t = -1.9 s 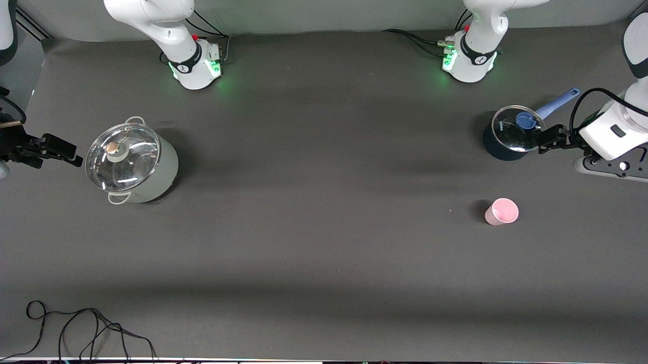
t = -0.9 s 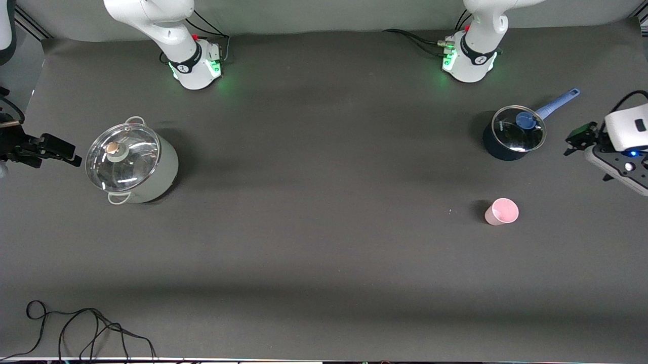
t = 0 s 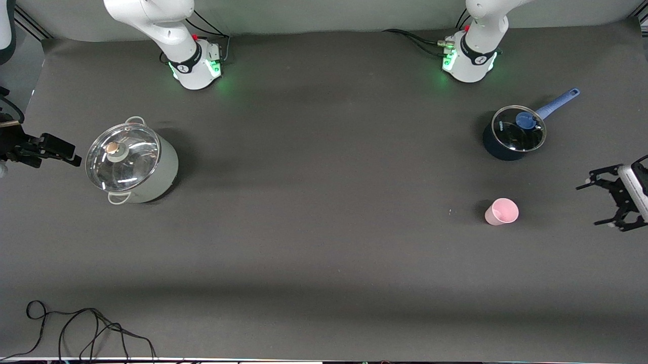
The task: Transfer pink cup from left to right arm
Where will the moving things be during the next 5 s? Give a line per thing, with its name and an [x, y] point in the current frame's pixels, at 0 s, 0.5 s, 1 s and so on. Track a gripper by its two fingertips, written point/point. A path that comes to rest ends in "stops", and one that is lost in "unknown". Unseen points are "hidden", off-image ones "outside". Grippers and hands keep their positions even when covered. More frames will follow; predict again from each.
pink cup: [501, 211] [501, 211] [501, 211] [500, 210] [500, 210] [499, 212] [473, 224] [426, 244] [374, 246] [323, 238] [273, 229]
robot's left gripper: [579, 190]/[596, 222] [547, 198]/[557, 227] [514, 201]/[523, 227] [497, 197]/[504, 223] [494, 199]/[502, 225] [485, 205]/[491, 226] [463, 217]/[468, 236] [408, 239]/[414, 258] [362, 255]/[369, 276] [308, 256]/[319, 278] [259, 230]/[273, 251]
robot's right gripper: [42, 164]/[78, 163] [41, 164]/[78, 163] [41, 164]/[78, 163] [41, 164]/[78, 163] [41, 164]/[78, 163] [41, 164]/[78, 163] [40, 164]/[77, 163] [39, 162]/[76, 163] [45, 137]/[72, 154] [61, 134]/[86, 155] [61, 134]/[85, 155]

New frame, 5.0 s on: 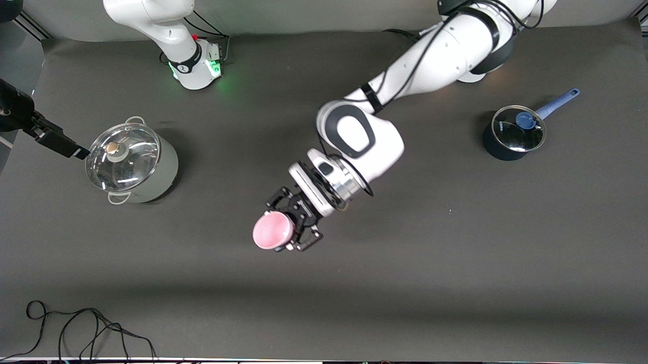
pink cup: [273, 230] [267, 223] [262, 217] [262, 217] [260, 216] [257, 213] [256, 212] [256, 212] [253, 209] [251, 207] [208, 225]
robot's left gripper: [260, 231]/[274, 252] [246, 217]/[262, 237] [247, 220]/[264, 240] [247, 220]/[264, 240] [246, 220]/[263, 239] [242, 216]/[259, 236] [241, 216]/[258, 236] [240, 216]/[258, 236] [238, 213]/[255, 233] [236, 211]/[252, 231] [237, 211]/[259, 240]
robot's right gripper: [61, 134]/[85, 155] [69, 131]/[91, 153] [158, 140]/[182, 165] [202, 165]/[224, 192] [216, 184]/[236, 212] [228, 188]/[249, 216] [234, 187]/[255, 214] [231, 184]/[251, 211] [241, 195]/[247, 203] [243, 199]/[244, 200] [220, 212]/[221, 214]

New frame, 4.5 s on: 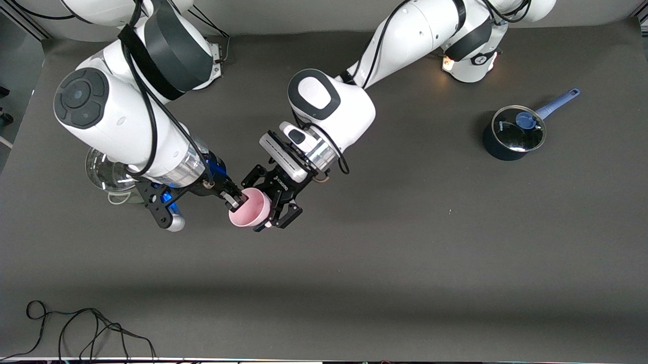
pink cup: [251, 207] [204, 227] [150, 236] [86, 230] [26, 224] [67, 235] [108, 245] [125, 251] stops
robot's left gripper: [236, 212]/[252, 232] [239, 213]/[261, 242] [277, 227]/[293, 260] [337, 195]/[346, 226] [452, 177]/[451, 209] [547, 156]/[546, 193] [583, 164]/[620, 195] [552, 171]/[597, 176] [544, 158]/[585, 158] [533, 161]/[574, 162] [532, 166]/[573, 167]
robot's right gripper: [243, 199]/[244, 200] [214, 214]/[215, 216] [129, 231]/[130, 232] [17, 230]/[18, 230] [8, 227]/[10, 227] [56, 248]/[58, 248] [105, 251]/[106, 251] [111, 254]/[113, 254] [116, 255]/[117, 255] [116, 256]/[118, 256] [101, 258]/[120, 256]

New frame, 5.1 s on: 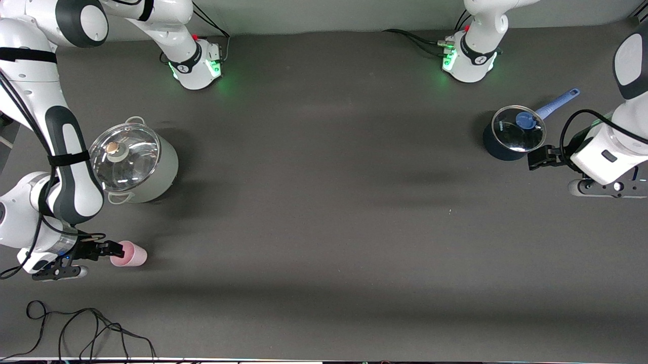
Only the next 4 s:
robot's right gripper: [97, 257]/[121, 255] [78, 247]/[107, 243] [42, 204]/[74, 198] [42, 173]/[78, 168] [51, 162]/[86, 161] [47, 164]/[83, 164] [47, 165]/[84, 164] [45, 162]/[82, 161] [48, 160]/[85, 157]

